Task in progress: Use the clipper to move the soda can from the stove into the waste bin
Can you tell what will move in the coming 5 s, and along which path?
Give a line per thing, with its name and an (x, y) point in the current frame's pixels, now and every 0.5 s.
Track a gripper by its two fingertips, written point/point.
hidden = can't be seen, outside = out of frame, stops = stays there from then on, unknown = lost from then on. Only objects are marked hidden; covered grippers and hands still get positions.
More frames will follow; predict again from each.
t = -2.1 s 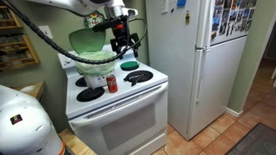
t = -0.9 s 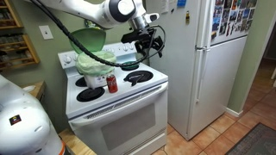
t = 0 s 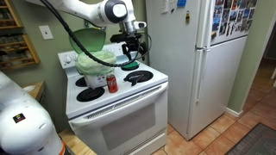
black tongs: (134, 79) (134, 79) (134, 79) (134, 79) (134, 79) (134, 79) (134, 79) (134, 79) (132, 79) (129, 81) (127, 82)
gripper: (143, 61)/(131, 61) (139, 64)/(128, 63) (137, 67)/(127, 65) (139, 74)/(129, 72) (140, 74)/(130, 72) (142, 78)/(133, 76) (140, 79)/(132, 76) (140, 80)/(132, 77) (136, 80)/(133, 79) (132, 81)/(130, 80) (131, 83)/(125, 80)

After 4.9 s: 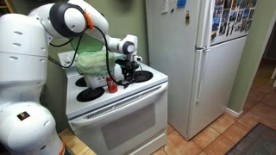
red soda can: (112, 84) (112, 84) (112, 84) (112, 84) (111, 85) (110, 84) (111, 82) (111, 79) (110, 74) (109, 70) (103, 62)
black tongs: (128, 82) (126, 83) (124, 83) (123, 84) (122, 84) (122, 83) (122, 80) (122, 78) (121, 74) (121, 72) (116, 67)
gripper: (132, 82)/(126, 80) (130, 83)/(124, 81) (128, 84)/(121, 82) (125, 85)/(119, 83) (124, 86)/(118, 83) (122, 86)/(117, 84) (123, 83)/(118, 81) (124, 81)/(119, 79) (123, 76)/(119, 73) (122, 74)/(119, 70) (117, 69)/(113, 65)

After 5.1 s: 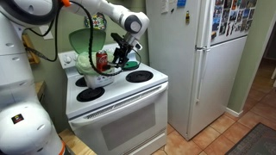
red soda can: (102, 61) (106, 52) (109, 48) (106, 46) (105, 46) (105, 47) (106, 48) (106, 49) (106, 49) (103, 52) hidden
black tongs: (116, 66) (120, 58) (122, 54) (120, 52) (119, 52) (119, 52) (118, 53) (119, 53) (119, 53) (118, 53) (123, 76)
gripper: (117, 68)/(113, 64) (121, 60)/(120, 56) (123, 58)/(122, 54) (120, 55)/(119, 52) (117, 54)/(116, 51) (118, 55)/(118, 52) stops

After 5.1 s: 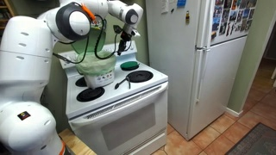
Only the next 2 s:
gripper: (119, 55)/(118, 54) (123, 52)/(122, 50) (126, 39)/(120, 35) (125, 40)/(118, 36) (132, 44)/(123, 40)

